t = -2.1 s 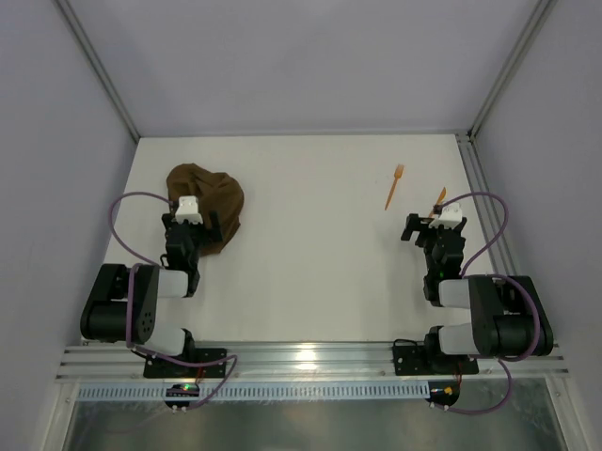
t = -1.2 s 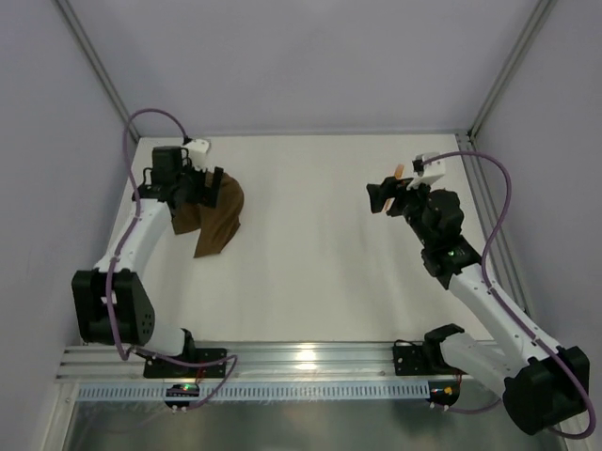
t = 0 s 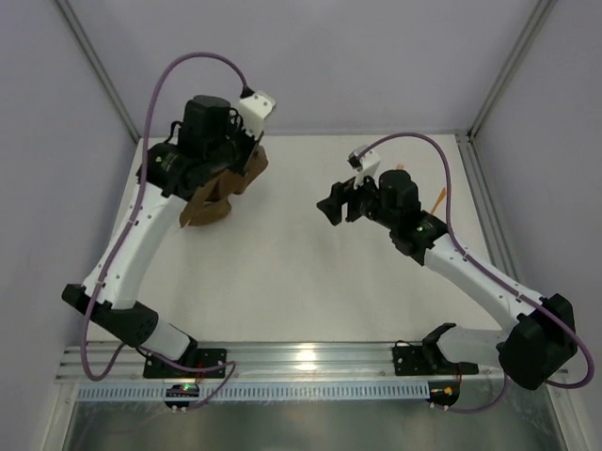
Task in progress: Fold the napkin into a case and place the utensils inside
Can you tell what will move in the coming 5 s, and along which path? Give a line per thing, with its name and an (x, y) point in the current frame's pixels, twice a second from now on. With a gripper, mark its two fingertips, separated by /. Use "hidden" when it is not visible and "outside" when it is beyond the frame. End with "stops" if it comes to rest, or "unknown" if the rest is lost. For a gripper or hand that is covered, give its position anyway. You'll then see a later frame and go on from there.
brown cloth napkin: (217, 187) (298, 239) (308, 254) (301, 253) (293, 219) (293, 218) (292, 217) (285, 219) (274, 228) (268, 188) (264, 129)
robot's left gripper: (252, 152)/(252, 152) (256, 134)/(256, 134) (230, 238)/(230, 238) (212, 248)/(212, 248) (211, 245)/(223, 252) (203, 263)/(212, 268) (213, 258)/(213, 258) (196, 226)/(196, 226) (147, 190)/(147, 190) (161, 124)/(161, 124) (150, 114)/(150, 114)
robot's right gripper: (319, 204)/(338, 192) (318, 197)/(341, 178) (332, 241)/(357, 230) (342, 241)/(342, 241) (326, 199)/(353, 189) (323, 259)/(346, 248) (326, 260)/(330, 259) (330, 234)/(330, 234) (366, 187)/(366, 187) (348, 89)/(348, 89) (361, 93)/(361, 93)

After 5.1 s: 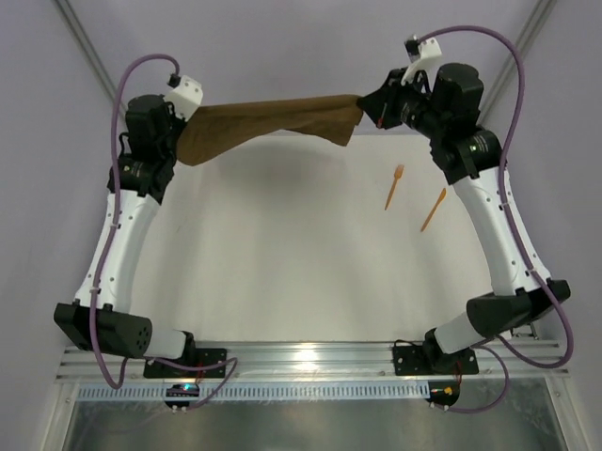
brown cloth napkin: (263, 123) (289, 198) (287, 217) (285, 223) (285, 223) (286, 224) (288, 223) (289, 223) (289, 223) (289, 221) (291, 218)
robot's left gripper: (153, 120)/(153, 120) (194, 242)/(194, 242) (191, 270)/(193, 274) (184, 273)/(191, 283) (188, 271)/(192, 276) (190, 267)/(190, 267) (190, 263)/(204, 288) (203, 271)/(207, 283) (201, 278)/(206, 293) (200, 281)/(203, 288) (202, 271)/(202, 271)
robot's right gripper: (361, 100)/(361, 100) (360, 246)/(360, 246) (358, 267)/(360, 267) (358, 270)/(377, 269) (356, 277)/(360, 277) (359, 272)/(359, 272) (361, 267)/(361, 267) (361, 263)/(361, 263) stops

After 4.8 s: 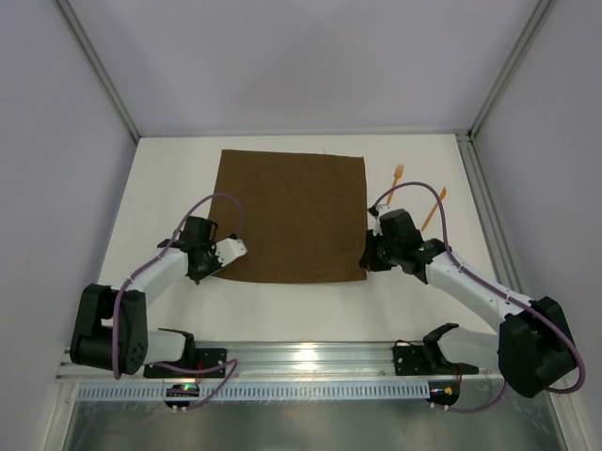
brown cloth napkin: (290, 218) (292, 220) (291, 227) (290, 219) (292, 217) (292, 216) (291, 214) (291, 215) (289, 224) (287, 237) (286, 245)
robot's left gripper: (201, 273)/(201, 273) (197, 271)/(197, 271) (194, 249)/(194, 249) (215, 201)/(215, 201) (220, 201)/(220, 201) (223, 192)/(223, 192) (213, 187)/(230, 196) (210, 237)/(223, 242) (214, 257)/(214, 257) (194, 247)/(205, 251) (207, 228)/(212, 229)
robot's right gripper: (361, 263)/(361, 263) (368, 265)/(368, 265) (373, 253)/(373, 253) (365, 210)/(365, 210) (367, 210)/(367, 210) (358, 196)/(372, 201) (366, 198)/(385, 203) (363, 244)/(371, 245) (370, 256)/(370, 256) (366, 240)/(379, 242) (359, 207)/(366, 207)

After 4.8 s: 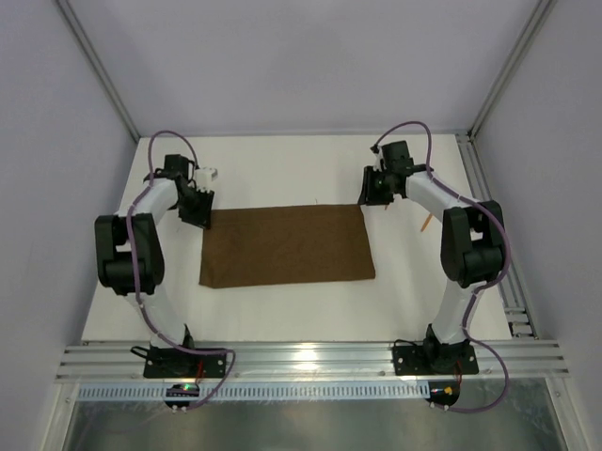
robot's right gripper: (359, 204)/(366, 204) (358, 212)/(365, 212) (357, 212)/(363, 212) (361, 216)/(361, 216) (363, 213)/(363, 213) (361, 213)/(366, 214) (362, 214)/(365, 214) (364, 214)/(365, 214) (362, 214)/(368, 214) (363, 218)/(366, 218) (364, 218)/(364, 218)

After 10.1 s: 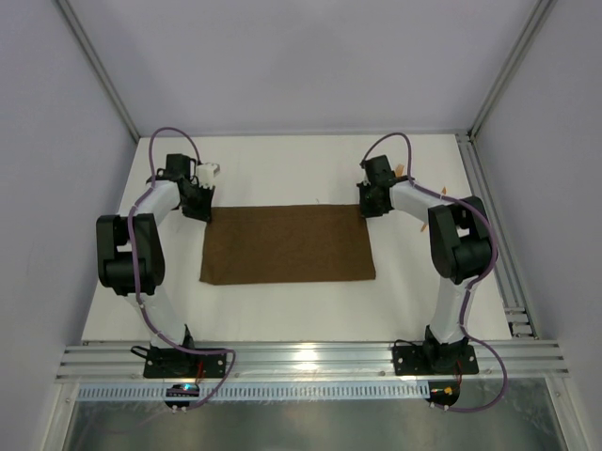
brown cloth napkin: (287, 244) (286, 245) (286, 245) (286, 245) (286, 245) (286, 244) (289, 241) (288, 232) stops
robot's left gripper: (211, 220)/(211, 220) (211, 220)/(211, 220) (211, 220)/(211, 220) (211, 220)/(211, 220) (211, 221)/(211, 221) (211, 220)/(211, 220) (210, 217)/(210, 217) (208, 201)/(208, 201) (209, 211)/(209, 211) (206, 210)/(209, 210) (207, 206)/(207, 206)
robot's right gripper: (364, 216)/(364, 216) (363, 217)/(364, 217) (359, 217)/(361, 217) (357, 218)/(361, 218) (356, 222)/(360, 221) (362, 219)/(362, 219) (366, 203)/(366, 203) (363, 191)/(363, 191) (361, 201)/(361, 201) (359, 199)/(362, 199) (360, 196)/(361, 196)

